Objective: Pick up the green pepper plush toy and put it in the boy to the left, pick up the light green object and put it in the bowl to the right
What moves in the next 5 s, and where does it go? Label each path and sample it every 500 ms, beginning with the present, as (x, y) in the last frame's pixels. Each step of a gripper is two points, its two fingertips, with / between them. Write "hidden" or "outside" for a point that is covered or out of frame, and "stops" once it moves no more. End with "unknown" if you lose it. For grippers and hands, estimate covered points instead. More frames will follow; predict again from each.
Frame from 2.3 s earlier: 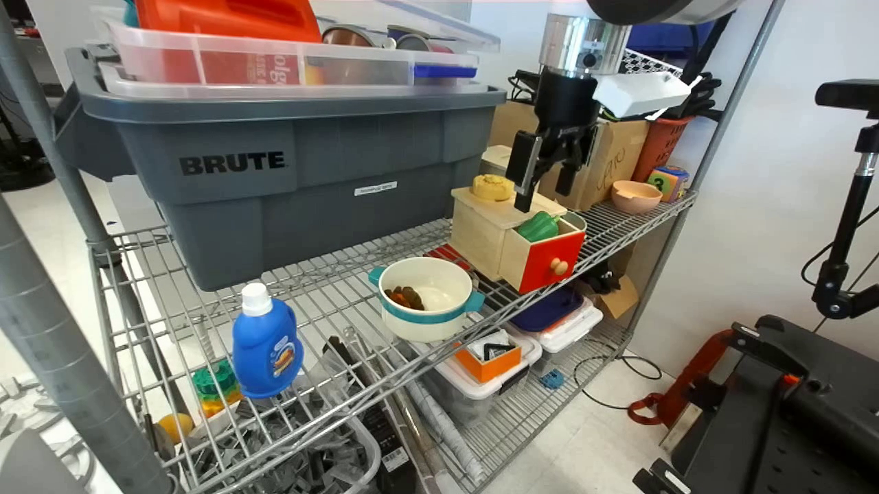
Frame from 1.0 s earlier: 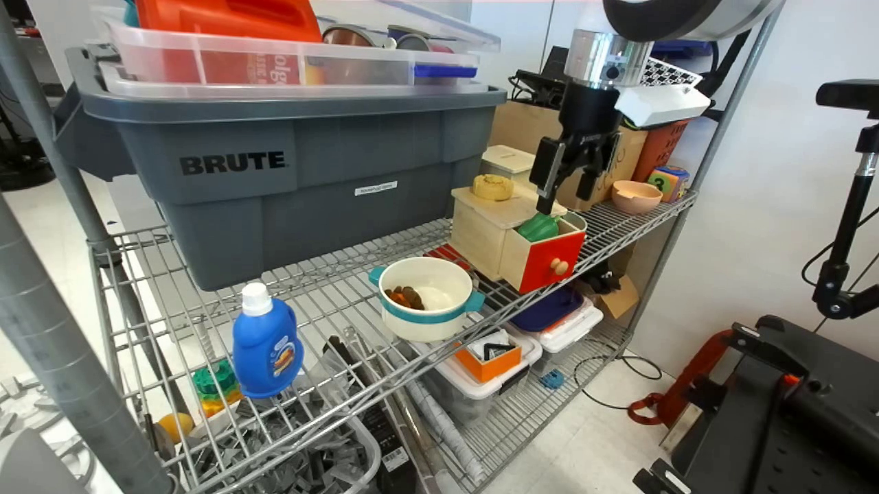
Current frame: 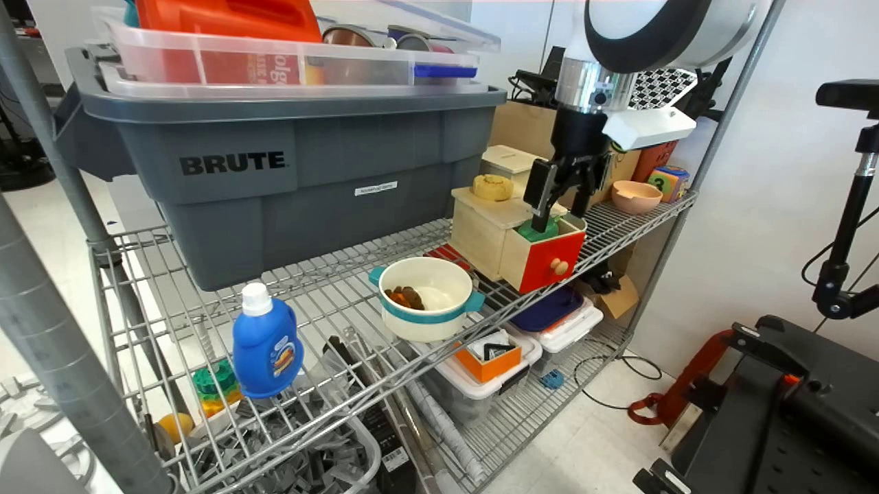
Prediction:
green pepper plush toy: (537, 229) (537, 229) (537, 229) (543, 229) (545, 229) (542, 230) (537, 231) (531, 230) (525, 224) (515, 220) (505, 216)
gripper: (575, 216)/(539, 229) (580, 216)/(544, 229) (575, 220)/(540, 233) (560, 228)/(533, 238) (554, 231)/(535, 238) (550, 232)/(532, 239) (544, 232)/(526, 240) (538, 230)/(519, 238) (539, 219)/(519, 227) (541, 215)/(521, 224) (521, 210)/(501, 221)

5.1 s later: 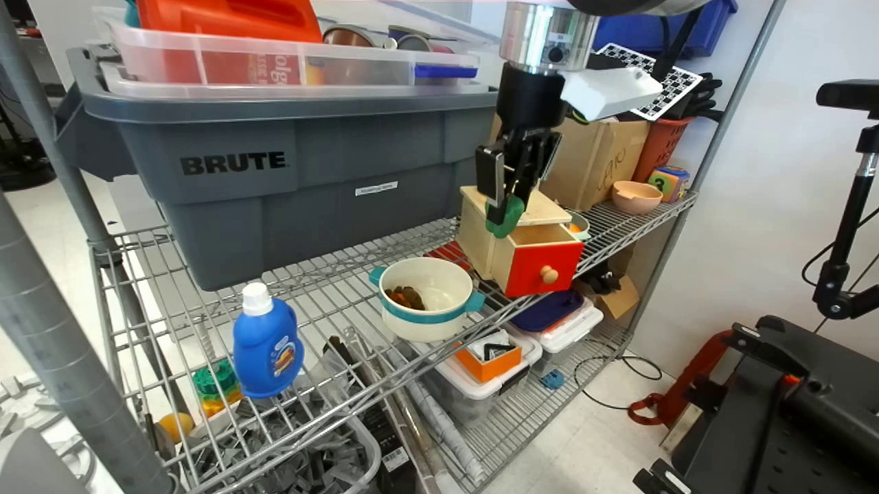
green pepper plush toy: (504, 215) (476, 207) (449, 226) (441, 289) (439, 302) stops
gripper: (516, 209)/(495, 220) (489, 198)/(467, 210) (460, 219)/(439, 232) (457, 213)/(416, 236) (456, 216)/(414, 242) (487, 233)/(444, 262) (524, 225)/(478, 257) (567, 189)/(517, 216) (598, 165)/(548, 187) (646, 164)/(592, 193) (656, 150)/(600, 176)

